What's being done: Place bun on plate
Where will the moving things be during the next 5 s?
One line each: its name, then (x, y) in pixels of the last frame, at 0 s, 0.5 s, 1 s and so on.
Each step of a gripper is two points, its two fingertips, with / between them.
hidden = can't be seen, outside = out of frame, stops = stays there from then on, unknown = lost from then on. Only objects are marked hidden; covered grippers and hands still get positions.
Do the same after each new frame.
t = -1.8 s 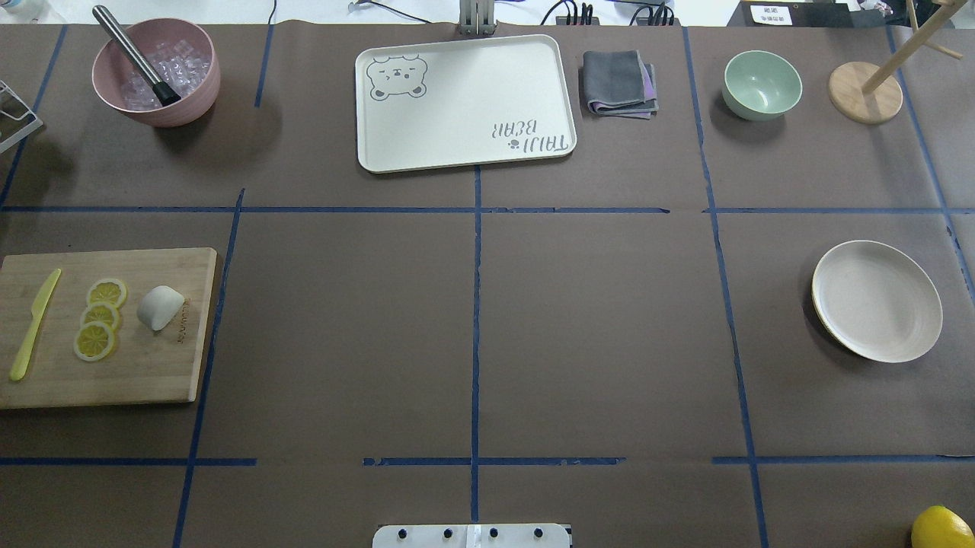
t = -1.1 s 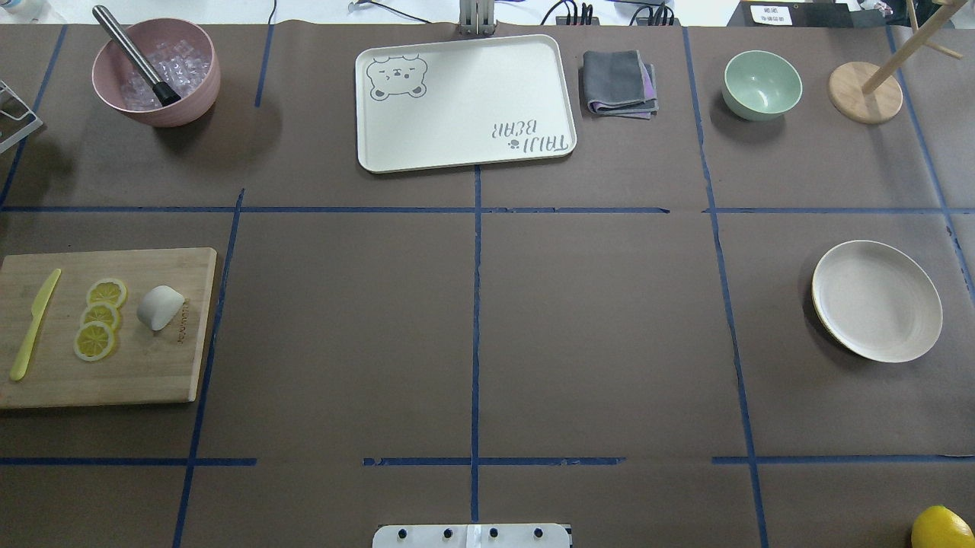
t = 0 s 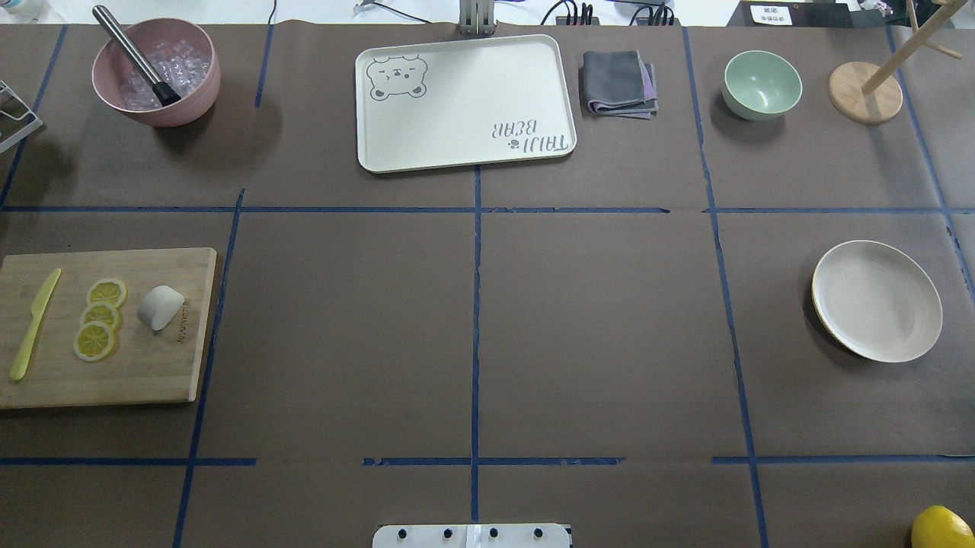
round white plate: (877, 301) (877, 301) (877, 301) (877, 301) (877, 301) (870, 301) (833, 286) (760, 257) (598, 244) (502, 247) (487, 272)
robot's right gripper: outside outside (947, 262)/outside (914, 272)/(961, 276) (905, 283)/(950, 287) (901, 291)/(933, 294) (908, 295)/(910, 295) (817, 254)/(819, 254) (639, 238)/(641, 239) (550, 271)/(553, 272) (547, 286)/(549, 287)

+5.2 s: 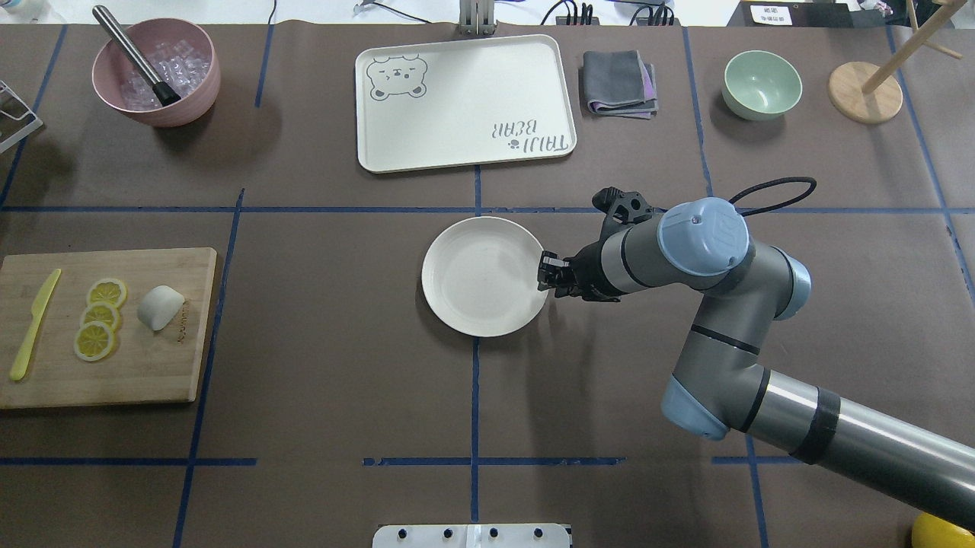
white bun: (160, 307) (160, 307) (160, 307) (160, 307) (160, 307) (160, 307) (160, 307) (164, 306) (203, 295) (241, 284) (312, 285)
robot's left gripper: outside outside outside (40, 251)/(90, 265) (119, 280)/(165, 304) (134, 296)/(178, 323) (144, 300)/(186, 326) (148, 302)/(186, 325) (159, 308)/(179, 321) (193, 297)/(206, 303) (315, 289)/(328, 291)
robot's right gripper: (544, 286)/(552, 289) (525, 263)/(571, 283) (613, 224)/(667, 249) (762, 211)/(817, 229) (857, 222)/(912, 232) (865, 227)/(919, 235) (869, 229)/(923, 237) stops

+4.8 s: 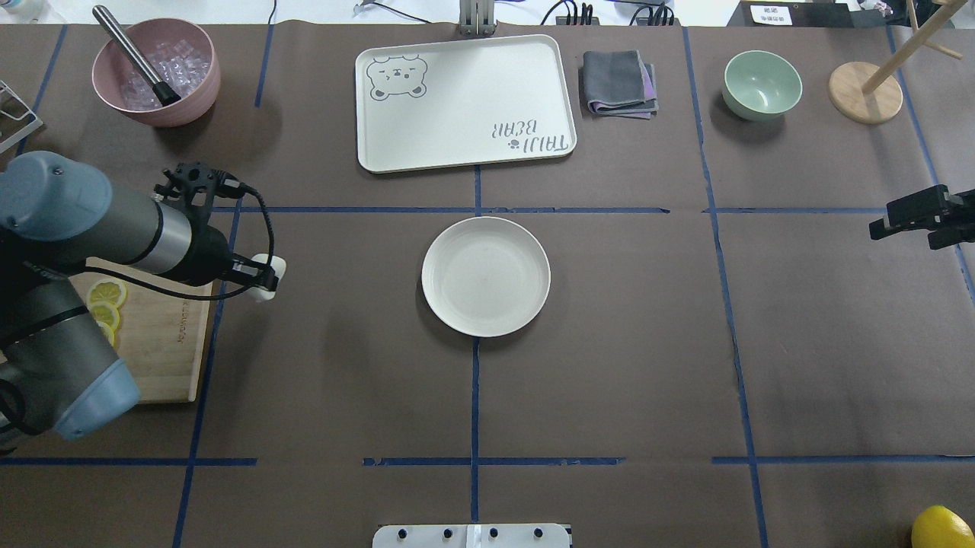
white bun: (267, 277) (398, 299) hidden hidden hidden hidden (483, 283) stops
robot's left gripper: (269, 283)/(282, 286) (395, 301)/(409, 302) (467, 286)/(481, 286) (476, 272)/(490, 273) (478, 286)/(493, 286) (472, 286)/(497, 287) (441, 276)/(496, 280) (314, 265)/(371, 279) (107, 237)/(158, 263) outside outside
robot's right gripper: (873, 233)/(927, 242) (874, 235)/(929, 243) (874, 236)/(928, 244) (874, 236)/(929, 244) (874, 236)/(928, 244) (874, 236)/(928, 244) (875, 237)/(929, 245) (899, 237)/(953, 241) (951, 238)/outside outside outside

